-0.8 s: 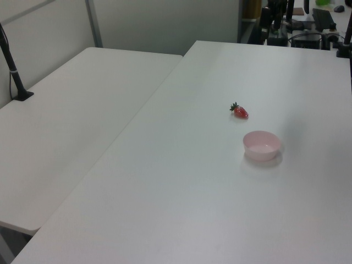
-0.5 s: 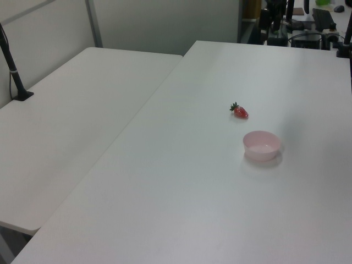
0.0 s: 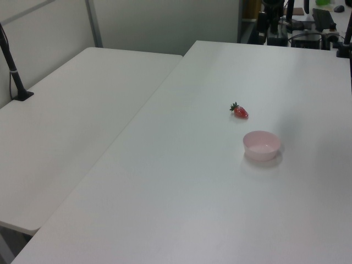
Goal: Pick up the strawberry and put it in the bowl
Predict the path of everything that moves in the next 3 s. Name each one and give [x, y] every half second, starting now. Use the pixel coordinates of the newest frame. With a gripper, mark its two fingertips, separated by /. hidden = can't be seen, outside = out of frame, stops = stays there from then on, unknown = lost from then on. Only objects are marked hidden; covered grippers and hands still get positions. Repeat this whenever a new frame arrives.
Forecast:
red strawberry: [240, 112] [240, 112] [240, 112] [240, 112] [237, 103] [248, 112] [262, 127]
gripper: [273, 32]/[262, 42] [258, 60]/[250, 72] [242, 94]/[233, 107] [244, 108]/[237, 117] [241, 110]/[237, 115] [248, 92]/[244, 97] [264, 130]/[262, 137]

